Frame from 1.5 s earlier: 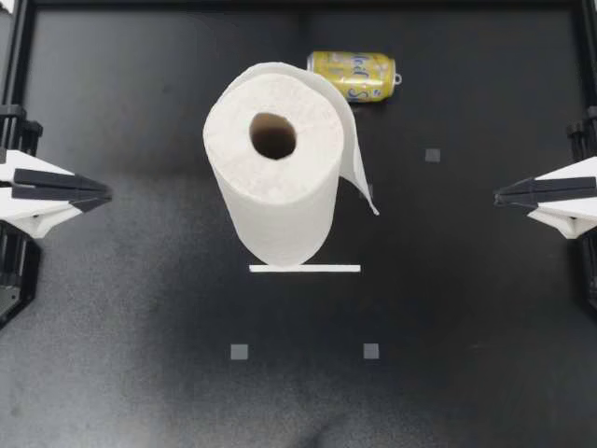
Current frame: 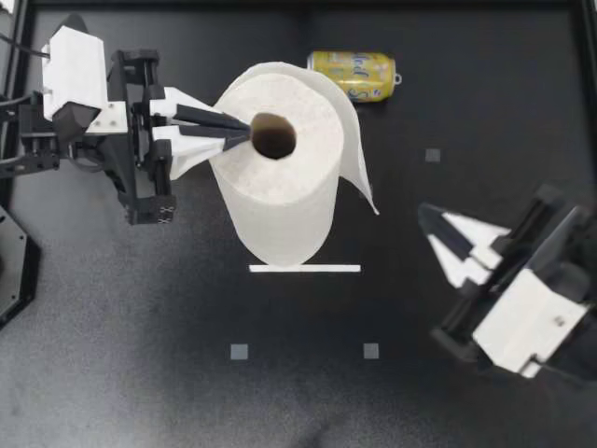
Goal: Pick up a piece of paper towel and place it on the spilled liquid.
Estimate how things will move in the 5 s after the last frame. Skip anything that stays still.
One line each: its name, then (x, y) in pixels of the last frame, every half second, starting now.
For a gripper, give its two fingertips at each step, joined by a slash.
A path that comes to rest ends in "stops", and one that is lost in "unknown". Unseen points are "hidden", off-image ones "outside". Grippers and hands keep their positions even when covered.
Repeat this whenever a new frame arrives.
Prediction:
white paper towel sheet: (334, 140) (333, 141) (333, 141) (334, 140) (336, 139) (350, 141) (387, 144) (435, 152) (443, 146) (438, 118) (434, 108)
right gripper: (419, 211)/(424, 205) (375, 223)/(386, 208) (344, 194)/(389, 163) (343, 150)/(386, 126) (345, 133)/(363, 126) (374, 139)/(379, 136) (430, 144)/(435, 141) (499, 127)/(504, 124) (504, 107)/(507, 104) (466, 75)/(469, 71) (456, 64)/(459, 60)

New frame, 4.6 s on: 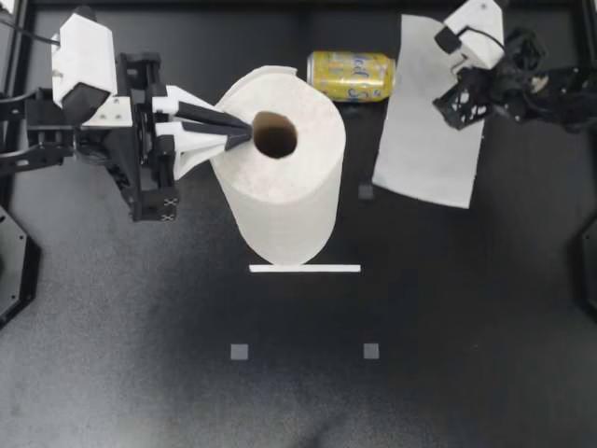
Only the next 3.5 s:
white paper towel sheet: (437, 113) (434, 107) (431, 100) stops
left gripper: (252, 130)/(252, 135) (252, 130)/(252, 135) (252, 130)/(252, 135) (252, 130)/(252, 135) (249, 131)/(249, 137) (231, 144)/(231, 150) (206, 183)/(206, 189) (210, 200)/(210, 206)
right gripper: (459, 68)/(462, 64) (456, 63)/(458, 58) (452, 59)/(455, 53) (457, 55)/(466, 30) (459, 54)/(475, 15) (434, 88)/(457, 64) (412, 179)/(412, 172) (406, 213)/(406, 206)

